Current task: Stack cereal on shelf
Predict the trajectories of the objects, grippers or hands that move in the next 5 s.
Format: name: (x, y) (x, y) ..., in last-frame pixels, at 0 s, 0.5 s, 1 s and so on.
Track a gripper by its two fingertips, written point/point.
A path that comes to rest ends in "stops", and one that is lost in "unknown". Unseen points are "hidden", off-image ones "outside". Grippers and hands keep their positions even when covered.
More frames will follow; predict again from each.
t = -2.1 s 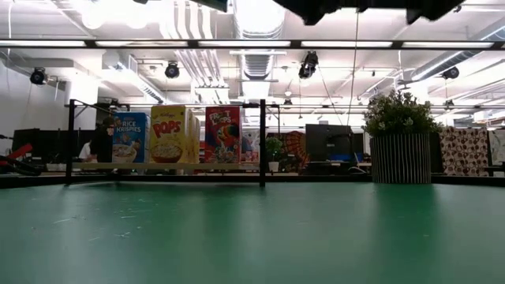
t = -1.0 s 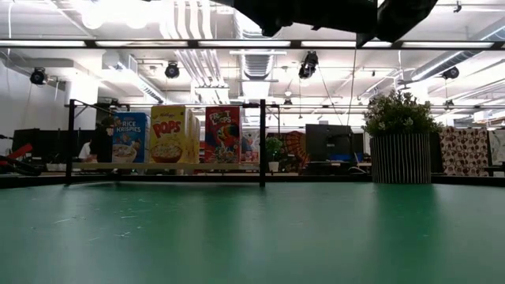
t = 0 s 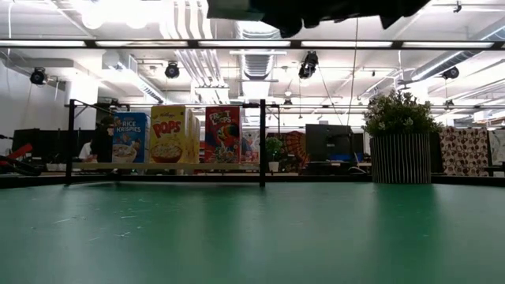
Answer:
blue Rice Krispies box: (235, 5) (240, 18) (240, 18) (240, 18) (240, 18) (213, 22) (167, 30) (137, 43) (117, 62) (102, 93) (116, 95)
robot's left gripper: outside outside outside outside outside outside outside outside (123, 34)/(125, 35) (106, 70)/(109, 74) (122, 70)/(126, 75)
robot's right gripper: outside/(245, 9) (258, 33)/(254, 38) (258, 32)/(254, 38) (258, 33)/(254, 39) (258, 33)/(254, 39) (258, 32)/(253, 39) (275, 10)/(268, 30) (282, 11)/(274, 30) stops

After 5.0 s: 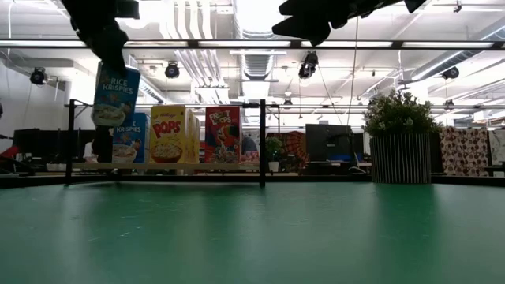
blue Rice Krispies box: (116, 95) (116, 109) (115, 122) (115, 131) (115, 133) (121, 129) (125, 127) (130, 134) stops
robot's left gripper: (122, 70)/(126, 75) (119, 90)/(124, 94) (122, 97)/(128, 102) (120, 106)/(129, 111) (122, 106)/(130, 113) (136, 100)/(137, 108) (139, 101)/(139, 107) (141, 101)/(141, 108) (145, 90)/(147, 96) (150, 67)/(149, 67) (147, 100)/(142, 99)
robot's right gripper: (281, 10)/(273, 29) (281, 10)/(273, 29) (281, 11)/(273, 30) (281, 11)/(273, 30) (281, 11)/(273, 30) (281, 11)/(273, 30) (281, 11)/(273, 30) (281, 11)/(273, 30) (281, 11)/(273, 30) (281, 17)/(274, 34) (281, 48)/(278, 59)

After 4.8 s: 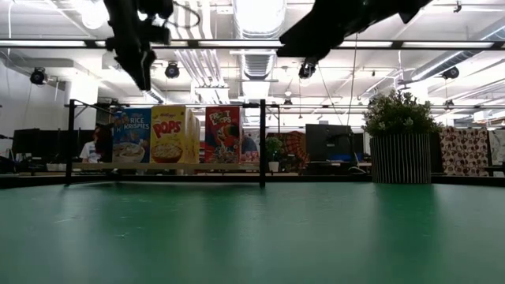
blue Rice Krispies box: (132, 136) (132, 136) (132, 136) (132, 136) (129, 135) (125, 134) (122, 133) (120, 133) (118, 133) (119, 133) (122, 134)
robot's left gripper: (148, 89)/(143, 89) (151, 106)/(145, 106) (152, 111)/(147, 111) (153, 116)/(148, 116) (148, 116)/(144, 116) (135, 115)/(130, 113) stops
robot's right gripper: (281, 39)/(276, 52) (281, 54)/(279, 64) stops

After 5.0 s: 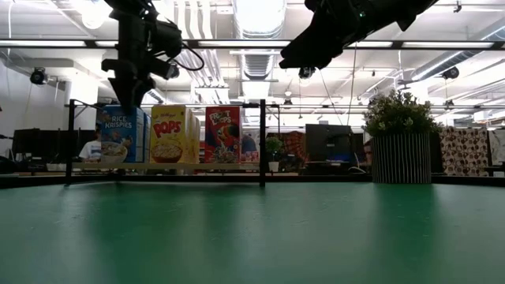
robot's left gripper: (133, 114)/(127, 113) (136, 98)/(130, 96) (154, 72)/(155, 73) (144, 88)/(145, 88) (139, 113)/(139, 113) (139, 115)/(139, 115) (140, 115)/(140, 115) (142, 115)/(142, 115) (143, 114)/(143, 114) (146, 106)/(146, 106) (157, 104)/(157, 104)

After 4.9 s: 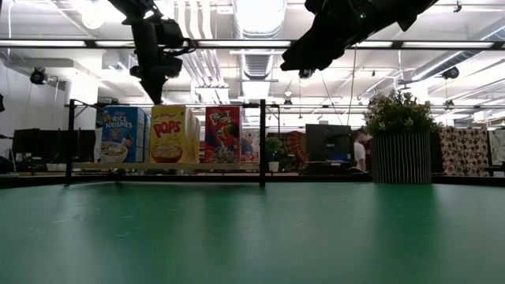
robot's left gripper: (157, 104)/(157, 104) (155, 110)/(155, 110) (154, 111)/(154, 111) (152, 116)/(152, 116) (151, 117)/(151, 117) (150, 116)/(150, 116) (150, 115)/(150, 115) (142, 103)/(142, 103) (128, 109)/(128, 109) (125, 112)/(125, 112) (125, 119)/(125, 119)

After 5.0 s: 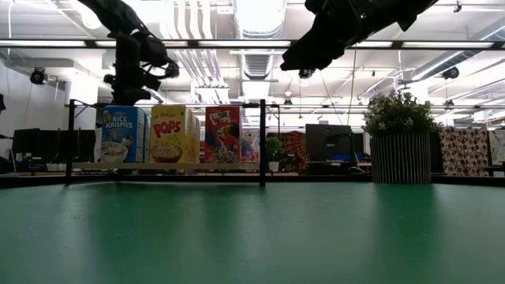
robot's left gripper: (125, 119)/(125, 119) (129, 118)/(129, 118) (127, 114)/(127, 114) (120, 107)/(120, 107) (121, 107)/(121, 107) (118, 114)/(118, 114) (122, 113)/(122, 113) (151, 86)/(151, 86) (167, 20)/(167, 20) (140, 34)/(140, 34) (129, 40)/(129, 40)
robot's right gripper: (283, 58)/(280, 67) (283, 58)/(280, 67) (283, 58)/(280, 67) (283, 58)/(280, 68) (284, 59)/(281, 68) (284, 59)/(281, 68) (284, 59)/(281, 68) (285, 61)/(280, 68) (299, 58)/(289, 67) (328, 65)/(316, 76) (372, 48)/(355, 63)

